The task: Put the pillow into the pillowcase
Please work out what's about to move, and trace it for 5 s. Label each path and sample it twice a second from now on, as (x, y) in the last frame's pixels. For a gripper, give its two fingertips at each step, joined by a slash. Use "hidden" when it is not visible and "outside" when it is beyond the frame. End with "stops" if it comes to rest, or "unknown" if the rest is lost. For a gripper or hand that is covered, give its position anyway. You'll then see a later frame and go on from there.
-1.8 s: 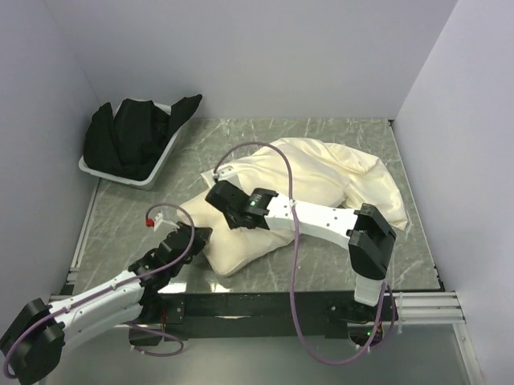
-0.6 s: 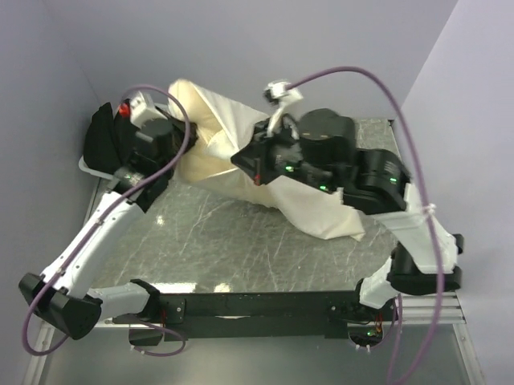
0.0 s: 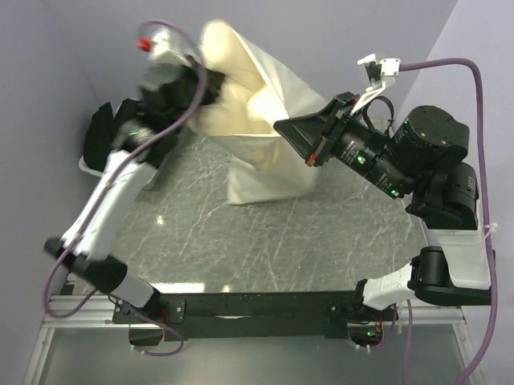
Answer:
cream pillow: (249, 104) (257, 121) (266, 137) (306, 192) (318, 207) (312, 210) (312, 210) (311, 209) (309, 200) (304, 187) (303, 184)
cream satin pillowcase: (257, 120) (263, 132) (269, 143) (298, 183) (301, 187) (302, 189) (302, 189) (302, 189) (299, 180) (295, 171) (295, 168)
robot's left gripper: (221, 75)/(222, 75) (219, 100)/(220, 99) (198, 52)/(199, 52) (309, 187)/(310, 187) (320, 196)/(334, 204) (302, 194)/(317, 198) (275, 230)/(295, 237) (287, 240)/(289, 241) (277, 239)/(277, 239) (272, 214)/(293, 227) (284, 209)/(296, 221)
robot's right gripper: (279, 123)/(279, 123) (272, 143)/(272, 143) (257, 154)/(257, 154) (288, 244)/(297, 244) (308, 227)/(327, 232) (321, 233)/(345, 243) (311, 229)/(332, 240) (312, 244)/(328, 259) (306, 239)/(316, 246) (305, 228)/(317, 239) (304, 237)/(314, 252)

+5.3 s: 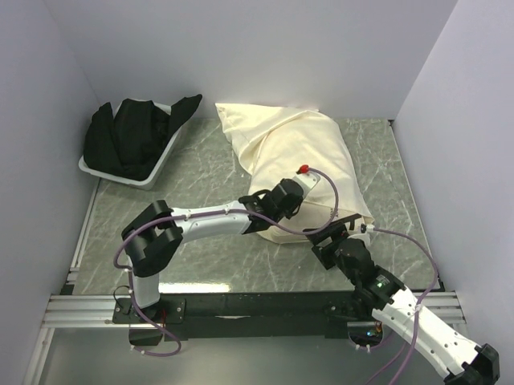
cream satin pillowcase: (294, 167) (292, 167) (291, 170) (281, 180) (278, 184) (272, 186) (277, 191) (277, 191) (272, 182) (267, 189) (265, 197)
robot's left gripper: (290, 198)/(290, 198) (297, 199)/(297, 199) (304, 211)/(304, 211) (296, 231)/(296, 231) (280, 258)/(280, 258) (303, 267)/(303, 267) (267, 228)/(283, 235) (275, 204)/(289, 206) (262, 185)/(273, 184) (240, 182)/(252, 180) (237, 205)/(254, 205)
robot's right gripper: (305, 231)/(313, 247) (306, 219)/(313, 238) (307, 208)/(307, 208) (291, 222)/(291, 222) (296, 218)/(296, 218) (293, 220)/(296, 222) (307, 220)/(316, 230) (324, 215)/(334, 226) (327, 184)/(348, 198) (295, 209)/(296, 209) (292, 233)/(302, 237)

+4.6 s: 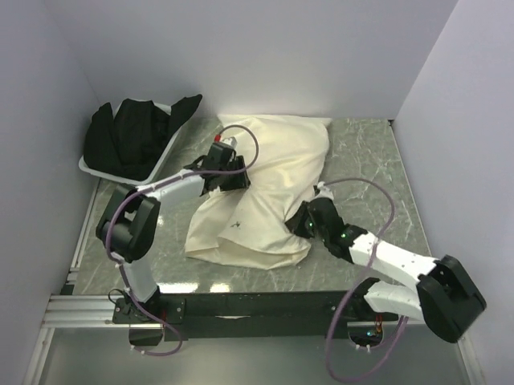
cream satin pillowcase: (265, 191) (265, 199) (266, 202) (265, 196) (267, 185) (266, 185) (266, 185) (266, 183) (265, 174) (257, 196) (257, 199)
robot's left gripper: (239, 187)/(251, 185) (234, 208)/(251, 208) (264, 236)/(268, 236) (269, 233)/(269, 233) (256, 218)/(269, 218) (196, 241)/(208, 234) (185, 255)/(195, 245) (190, 238)/(192, 236) (177, 196)/(177, 196) (170, 218)/(178, 211) (199, 221)/(201, 220)
robot's right gripper: (287, 223)/(289, 223) (296, 233)/(306, 238) (301, 262)/(304, 264) (296, 253)/(297, 253) (303, 250)/(312, 254) (307, 262)/(313, 265) (312, 253)/(321, 261) (316, 249)/(319, 251) (331, 224)/(331, 224) (325, 252)/(331, 256) (299, 250)/(307, 253)

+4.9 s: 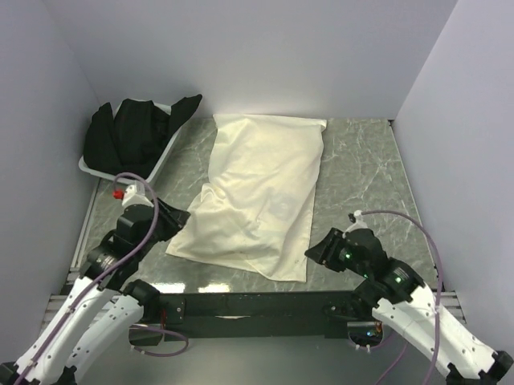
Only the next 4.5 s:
robot's left gripper: (183, 217)/(189, 213) (250, 239)/(250, 239) (273, 229)/(273, 229) (267, 231)/(275, 229) (244, 234)/(257, 230) (242, 233)/(256, 229) (239, 230)/(254, 226) (234, 226)/(254, 222) (217, 209)/(240, 206) (199, 214)/(223, 209)
robot's right gripper: (306, 253)/(314, 256) (280, 254)/(289, 256) (277, 259)/(287, 262) (291, 263)/(300, 268) (296, 259)/(307, 263) (274, 272)/(287, 272) (289, 276)/(289, 276) (286, 285)/(286, 285) (281, 263)/(303, 265) (293, 219)/(316, 224)

